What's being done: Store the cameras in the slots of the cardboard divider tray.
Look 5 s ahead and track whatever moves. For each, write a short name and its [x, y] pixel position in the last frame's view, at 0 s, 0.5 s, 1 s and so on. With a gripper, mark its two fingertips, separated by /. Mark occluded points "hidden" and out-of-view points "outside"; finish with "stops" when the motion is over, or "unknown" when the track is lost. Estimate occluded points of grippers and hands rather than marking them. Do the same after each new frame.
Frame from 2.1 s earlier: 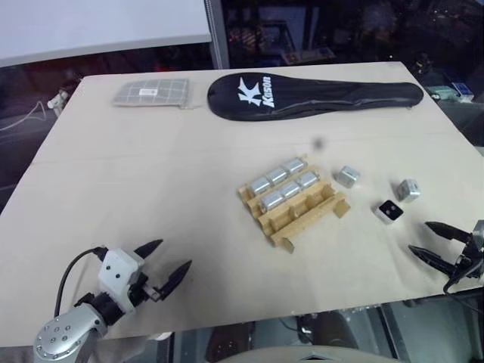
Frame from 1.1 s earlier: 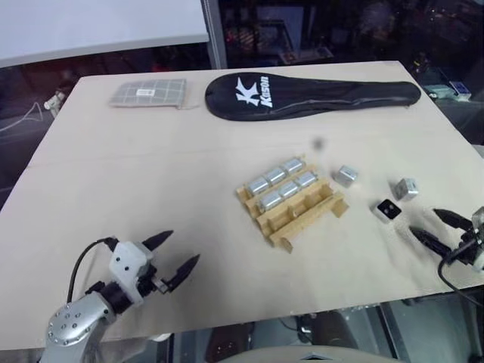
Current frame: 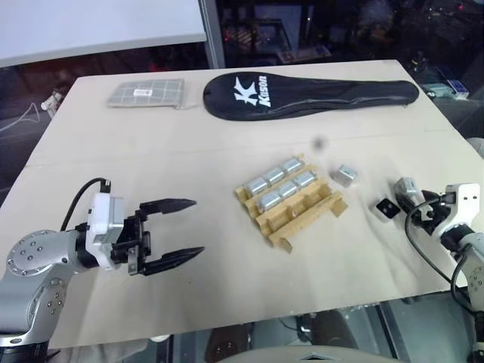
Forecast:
small silver camera: [407, 190] [405, 182] [312, 185] [277, 217] [278, 220] [282, 219] stops
left gripper: [197, 202]/[205, 247] [194, 203]/[200, 251] [194, 202]/[197, 250] [194, 209]/[199, 257] [194, 205]/[200, 253] [195, 202]/[202, 249] [198, 200]/[204, 247] [202, 200]/[207, 247] stops
right gripper: [396, 197]/[420, 190] [398, 187]/[412, 181] [313, 196]/[318, 178] [287, 222]/[278, 205] [290, 224]/[280, 207] [293, 222]/[284, 207] [305, 223]/[301, 203] [338, 220]/[348, 201] [371, 217]/[396, 199] [381, 221]/[406, 207] [380, 217]/[400, 206]

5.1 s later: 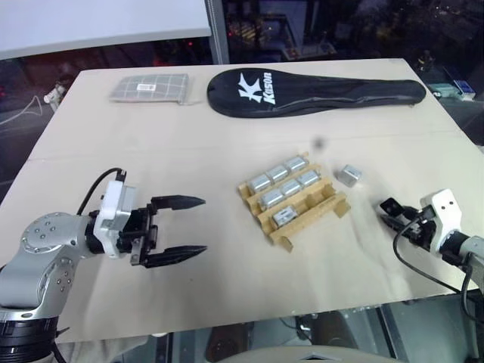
small silver camera: [390, 209] [363, 186] [281, 169] [271, 173] [265, 176] [271, 178] [287, 184] [302, 190] [307, 195] stops
left gripper: [206, 201]/[207, 247] [224, 185]/[232, 222] [266, 157]/[283, 183] [273, 161]/[286, 181] [275, 166]/[285, 180] [283, 171]/[292, 180] [297, 175]/[307, 185] [312, 180]/[321, 190] [315, 184]/[325, 195] [314, 184]/[324, 195] [287, 181]/[296, 200]
right gripper: [380, 216]/[399, 206] [355, 194]/[368, 177] [285, 182]/[281, 154] [276, 188]/[273, 161] [271, 194]/[269, 165] [296, 205]/[299, 171] [344, 226]/[359, 193] [393, 246]/[420, 216] [399, 239]/[426, 210] [401, 239]/[428, 211] [389, 233]/[411, 201]

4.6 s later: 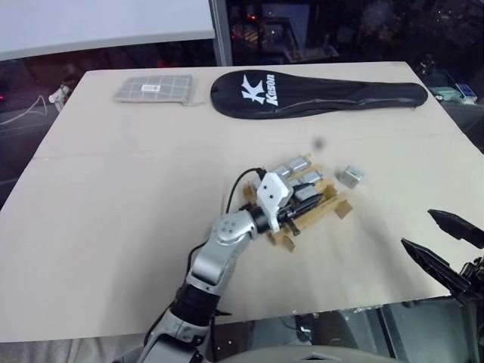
small silver camera: [306, 195] [305, 198] [304, 201] [304, 203] [304, 203] [297, 195] [296, 193] [294, 200] [299, 201] stops
left gripper: [313, 184]/[323, 195] [281, 180]/[290, 202] [248, 177]/[257, 208] [216, 178]/[223, 219] [200, 181]/[205, 227] [198, 180]/[203, 226] [196, 183]/[201, 228] [184, 189]/[190, 235] stops
right gripper: [402, 240]/[428, 211] [386, 231]/[407, 199] [371, 222]/[386, 186] [340, 218]/[342, 179] [311, 214]/[304, 188] [302, 201]/[296, 185] [301, 199]/[296, 183] [300, 205]/[295, 189] [306, 206]/[299, 190] [304, 209]/[297, 193] [312, 216]/[298, 185]

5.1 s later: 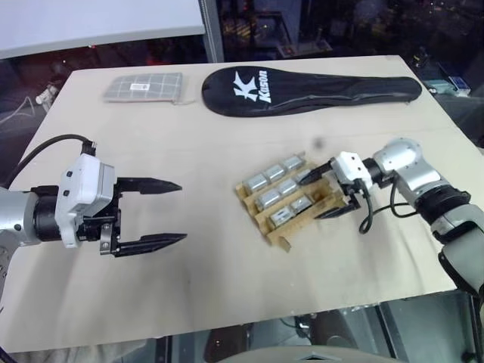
small silver camera: hidden [347, 175] [349, 175] [344, 170] [337, 181] [322, 196] [324, 192] [323, 196] [325, 196] [321, 191] [320, 188]
left gripper: [182, 188]/[188, 235] [199, 185]/[202, 231] [205, 183]/[206, 228] [204, 179]/[207, 221] [203, 176]/[208, 218] [198, 181]/[204, 224] [195, 183]/[203, 227] [196, 182]/[203, 226] [201, 181]/[207, 224] stops
right gripper: [314, 218]/[298, 184] [346, 173]/[357, 143] [339, 179]/[361, 161] [340, 176]/[353, 161] [340, 188]/[340, 172] [330, 201]/[321, 187] [333, 196]/[322, 180] [334, 204]/[318, 177] [340, 193]/[326, 160] [333, 193]/[324, 177] [333, 197]/[324, 183]

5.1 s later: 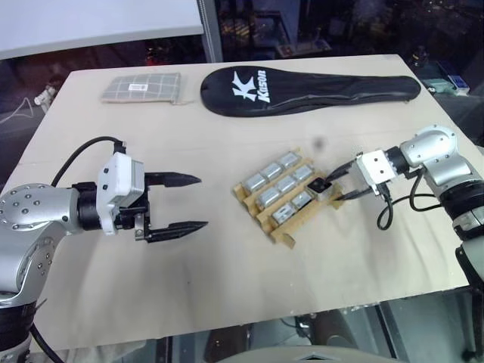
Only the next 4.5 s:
left gripper: [202, 181]/[209, 222] [202, 179]/[209, 221] [202, 179]/[209, 221] [202, 179]/[209, 221] [202, 179]/[209, 221] [202, 180]/[209, 222] [202, 182]/[209, 223] [202, 183]/[209, 225] [200, 183]/[209, 225] [200, 217]/[222, 244]
right gripper: [335, 200]/[324, 181] [329, 203]/[316, 181] [326, 200]/[314, 178] [325, 194]/[314, 176] [325, 188]/[313, 174] [327, 187]/[316, 175] [327, 190]/[315, 179] [326, 192]/[313, 183] [327, 191]/[311, 169] [381, 230]/[378, 203]

